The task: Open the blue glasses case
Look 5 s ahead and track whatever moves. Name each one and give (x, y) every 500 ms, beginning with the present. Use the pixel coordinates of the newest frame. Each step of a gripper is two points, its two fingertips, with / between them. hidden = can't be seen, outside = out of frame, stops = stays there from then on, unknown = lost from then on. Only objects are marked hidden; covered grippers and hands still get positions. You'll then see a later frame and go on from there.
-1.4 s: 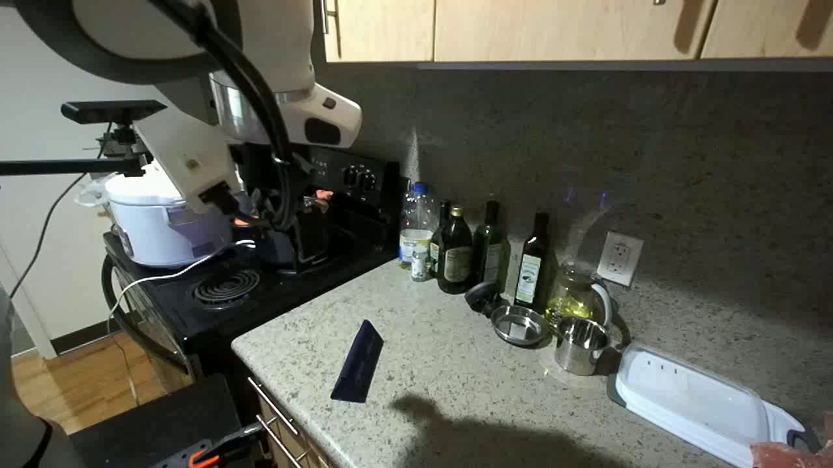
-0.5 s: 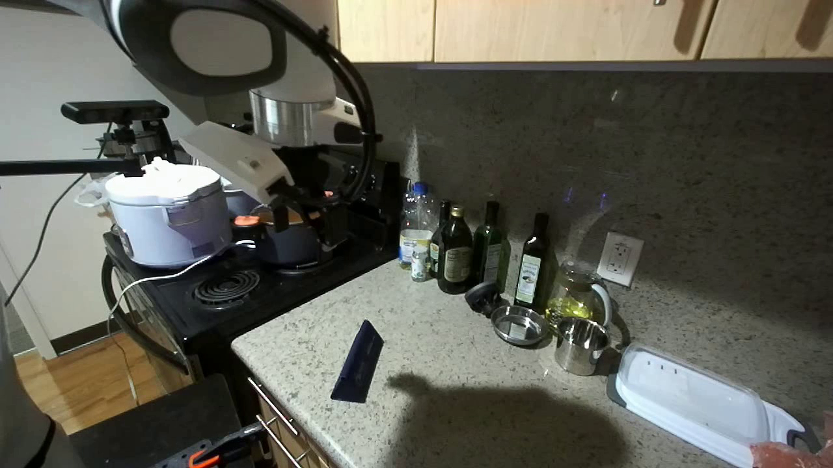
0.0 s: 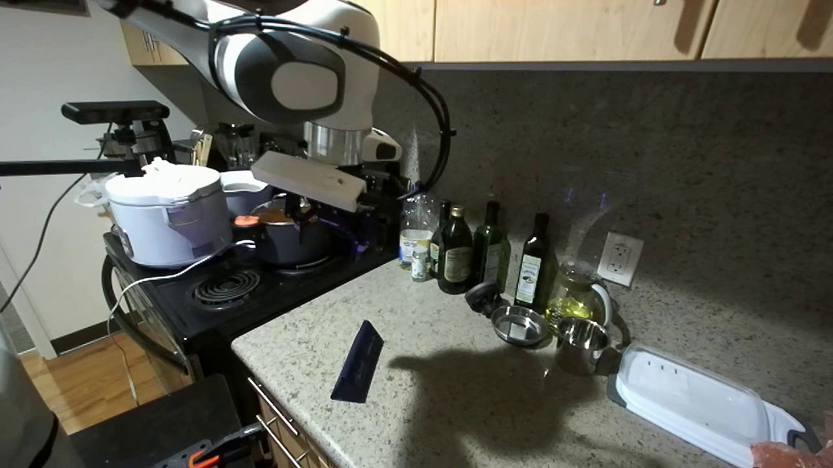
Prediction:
gripper: (355, 258)/(308, 243) (383, 262)/(337, 255) (392, 265)/(347, 259) (380, 277)/(337, 272) (363, 301)/(322, 297) (363, 321)/(323, 316) (370, 330)/(340, 327) (372, 330)/(363, 329) (378, 329)/(373, 327) stops

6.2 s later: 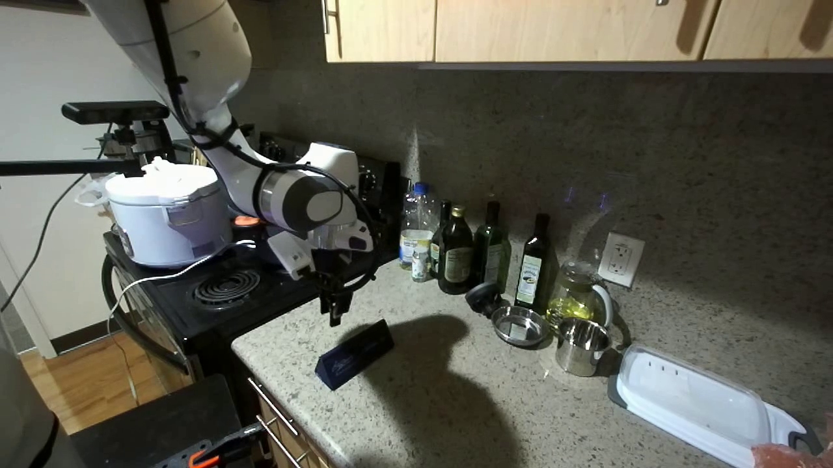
gripper: (337, 323)/(327, 310) (337, 336)/(327, 322) (341, 342)/(331, 328) (342, 349)/(333, 336) (338, 347)/(337, 346) stops

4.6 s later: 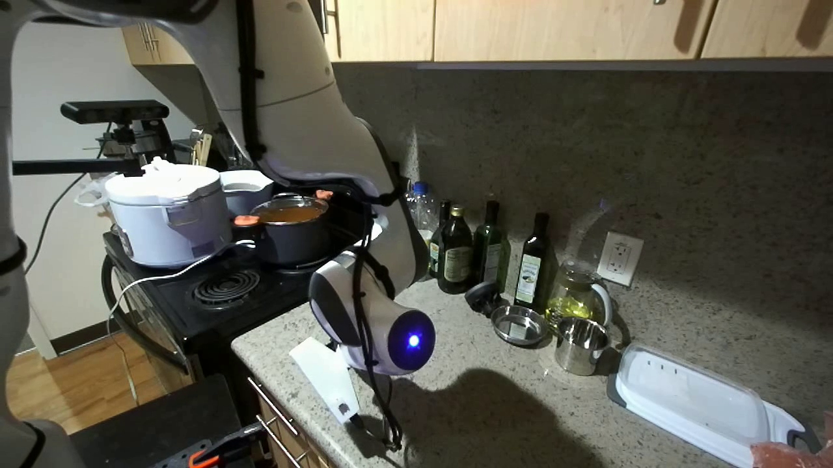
gripper: (336, 343)/(335, 342) (336, 341)/(335, 340) (341, 342)/(340, 341) (344, 335)/(343, 334) (344, 318)/(343, 317) (343, 309)/(342, 308) (345, 318)/(333, 310) (354, 337)/(338, 327) (359, 335)/(354, 333) (353, 327)/(352, 327) (349, 327)/(348, 326)

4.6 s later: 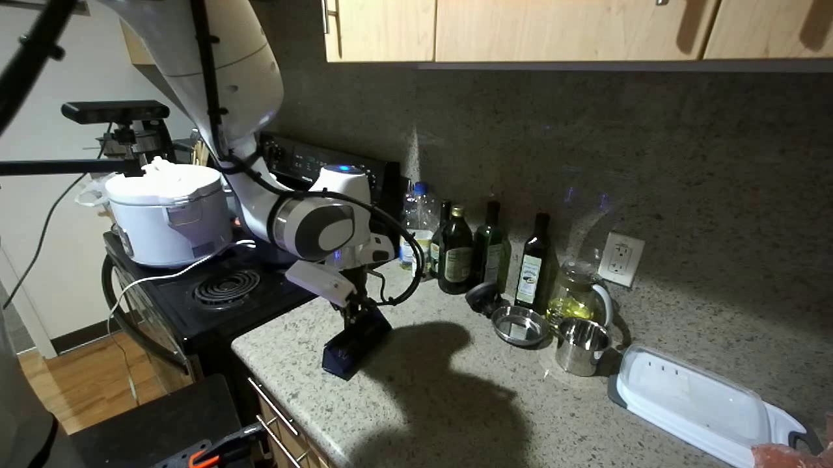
blue glasses case: (357, 343) (357, 344) (375, 350) (371, 352) (367, 355) (363, 353) (359, 352) (355, 350) stops
gripper: (352, 327)/(351, 326) (351, 328)/(350, 327) (369, 332)/(368, 332) (366, 337)/(365, 337) (360, 339)/(359, 339) (350, 340)/(349, 339) (346, 343)/(346, 342) (346, 334)/(345, 334) (343, 325)/(342, 324) (343, 313)/(342, 312) (346, 309)/(346, 308)

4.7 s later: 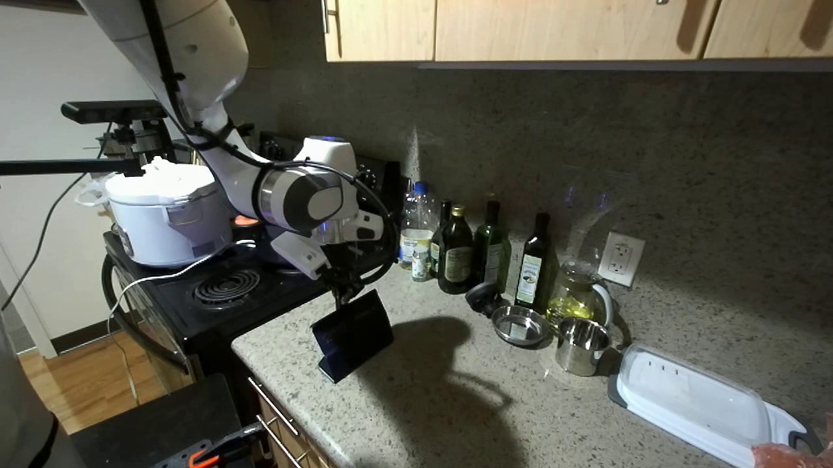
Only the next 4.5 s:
blue glasses case: (353, 338) (357, 348) (361, 358) (365, 369) (367, 380) (368, 391) (369, 400) stops
gripper: (344, 309)/(343, 308) (352, 314)/(351, 314) (366, 332)/(366, 331) (370, 356)/(369, 355) (368, 378)/(367, 376) (374, 396)/(374, 395) (380, 420)/(375, 410) (392, 447)/(375, 414) (390, 408)/(369, 373) (385, 360)/(361, 332)

